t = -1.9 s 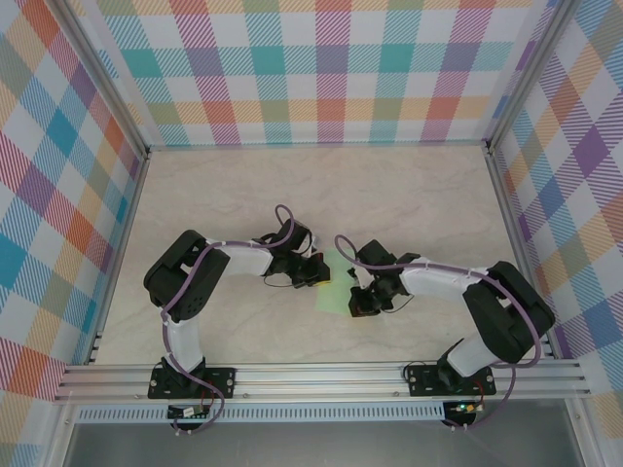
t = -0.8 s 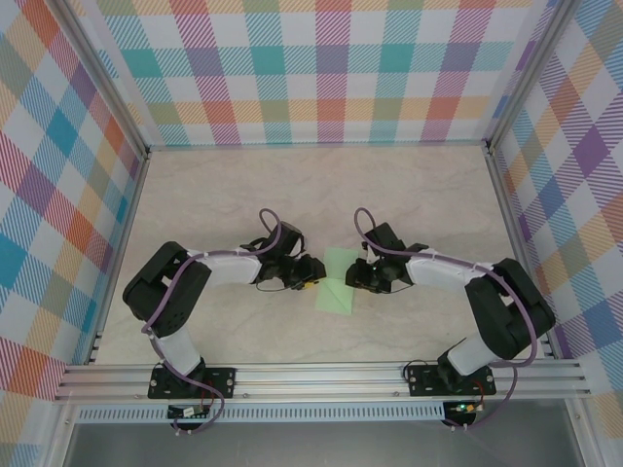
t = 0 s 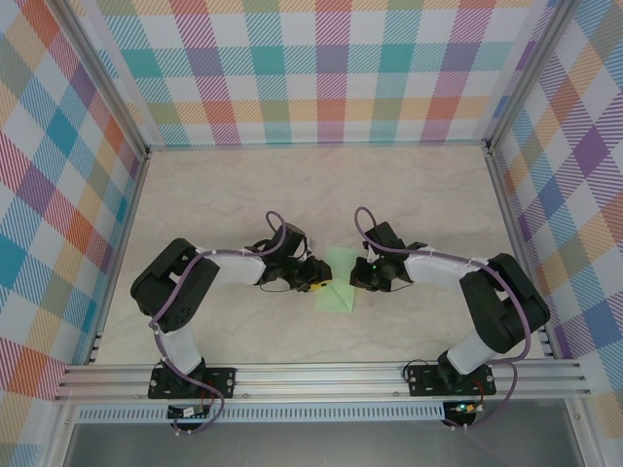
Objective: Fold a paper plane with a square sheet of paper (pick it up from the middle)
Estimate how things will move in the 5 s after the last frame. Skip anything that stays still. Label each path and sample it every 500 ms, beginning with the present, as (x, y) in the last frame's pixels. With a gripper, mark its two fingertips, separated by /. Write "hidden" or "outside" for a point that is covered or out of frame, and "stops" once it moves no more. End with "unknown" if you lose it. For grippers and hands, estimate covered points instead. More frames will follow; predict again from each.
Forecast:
light green folded paper: (337, 280) (337, 280) (332, 248) (284, 234) (285, 238) (305, 253) (306, 262) (309, 262) stops
robot's left gripper: (326, 284)/(333, 280) (331, 282)/(332, 282) (320, 257)/(320, 257) (292, 238)/(292, 238) (301, 256)/(301, 256) (308, 265)/(315, 269) (322, 252)/(339, 255) (274, 265)/(280, 263) (282, 274)/(288, 272) (285, 276)/(290, 273) (295, 270)/(296, 269)
robot's right gripper: (353, 283)/(355, 283) (352, 282)/(359, 284) (370, 259)/(398, 269) (384, 259)/(415, 271) (399, 262)/(430, 277) (402, 263)/(433, 279) (385, 263)/(417, 276) (335, 254)/(356, 260) (322, 252)/(342, 258) (321, 252)/(340, 257) (308, 258)/(316, 262)

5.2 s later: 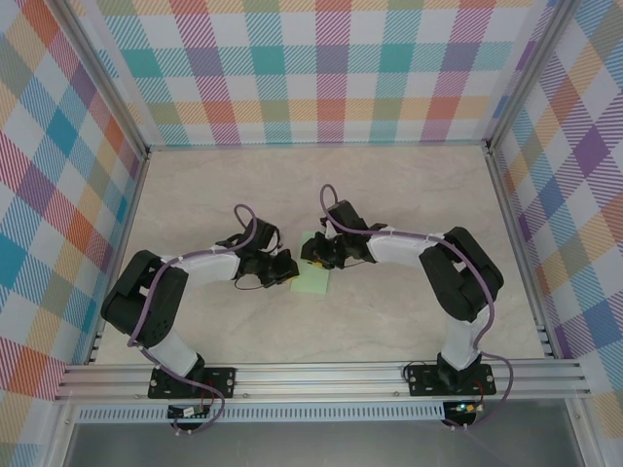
robot's left gripper: (297, 275)/(298, 275) (298, 286)/(298, 285) (299, 295)/(300, 295) (294, 301)/(295, 301) (299, 290)/(300, 289) (302, 286)/(302, 286) stops
robot's right gripper: (302, 258)/(308, 261) (302, 267)/(307, 270) (306, 275)/(310, 278) (306, 276)/(311, 278) (308, 275)/(315, 278) (325, 277)/(339, 283) (327, 283)/(340, 290) (325, 287)/(338, 294) (322, 294)/(333, 300) (324, 287)/(331, 292) (321, 285)/(328, 290)

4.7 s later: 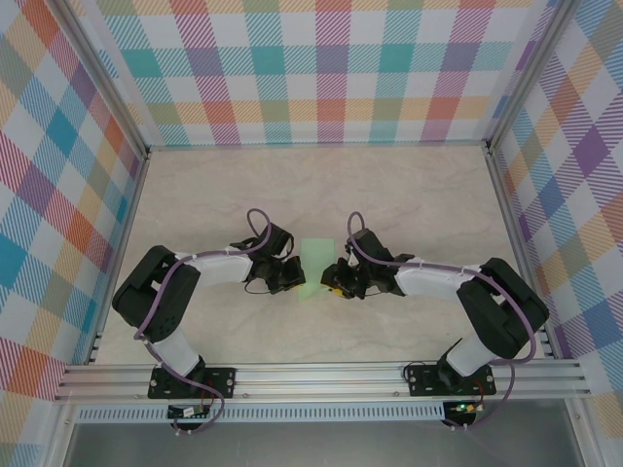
light green folded paper: (316, 268) (316, 268) (321, 271) (328, 272) (320, 270) stops
robot's left gripper: (303, 283)/(303, 283) (303, 283)/(303, 283) (304, 276)/(306, 275) (305, 266)/(307, 265) (304, 266)/(306, 265) (306, 272)/(308, 271) (307, 273)/(309, 272) (309, 273)/(310, 273) (306, 260)/(307, 260) stops
robot's right gripper: (321, 284)/(328, 288) (321, 285)/(327, 289) (333, 297)/(333, 297) (335, 300)/(335, 300) (326, 289)/(327, 290) (323, 287)/(328, 290) (325, 288)/(328, 290) (322, 285)/(322, 285) (315, 279)/(316, 279) (311, 279)/(311, 279) (310, 281)/(310, 281)

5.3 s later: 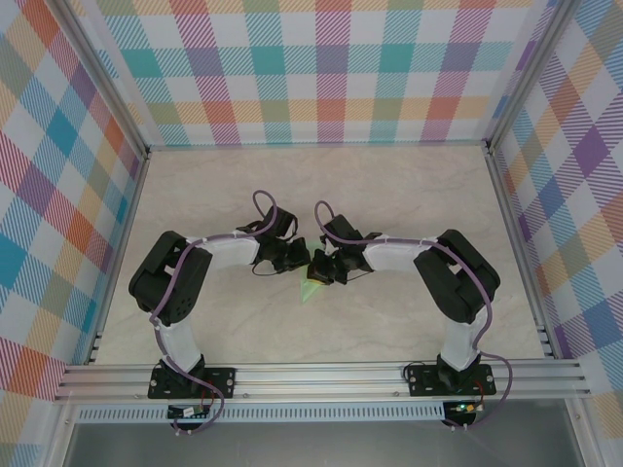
robot's left gripper: (307, 262)/(308, 262) (307, 262)/(308, 262) (307, 262)/(308, 262) (306, 261)/(306, 261) (304, 262)/(304, 262) (304, 262)/(304, 262) (304, 262)/(304, 262) (289, 255)/(289, 255) (291, 266)/(291, 266) (301, 274)/(301, 274) (303, 278)/(303, 278)

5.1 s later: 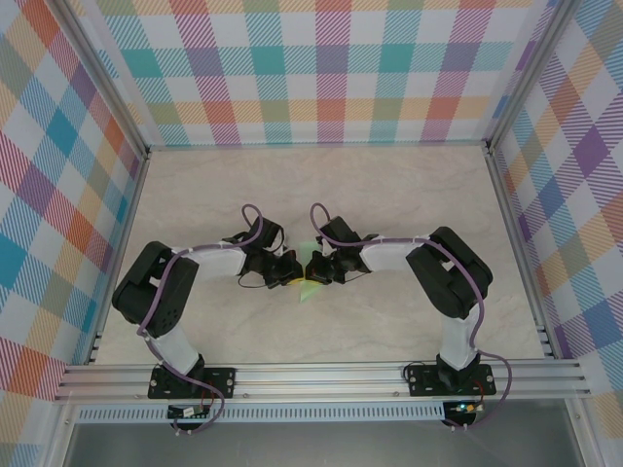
robot's right gripper: (306, 280)/(306, 280) (308, 279)/(308, 279) (311, 281)/(311, 281) (312, 282)/(312, 282) (312, 282)/(312, 282) (319, 272)/(325, 274) (315, 277)/(318, 277) (316, 280)/(319, 281) (309, 287)/(310, 287) (306, 293)/(307, 293) (303, 296)/(304, 297)

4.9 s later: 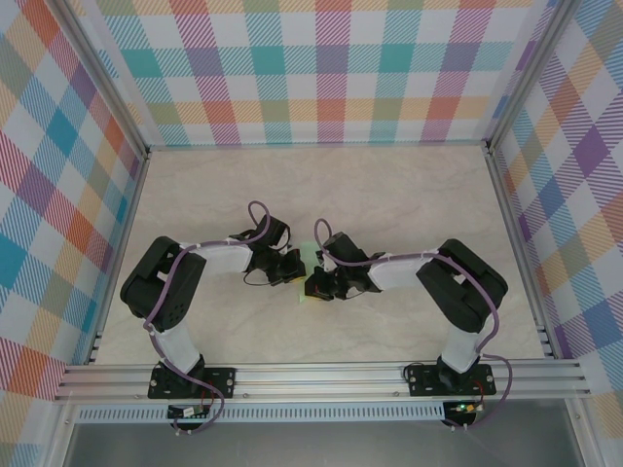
robot's right gripper: (304, 295)/(305, 295) (304, 299)/(305, 299) (302, 300)/(303, 300) (301, 301)/(302, 301) (299, 301)/(299, 301) (300, 299)/(300, 299) (309, 288)/(309, 288) (316, 279)/(317, 279) (328, 278)/(328, 278) (326, 274)/(327, 274) (340, 273)/(340, 274)

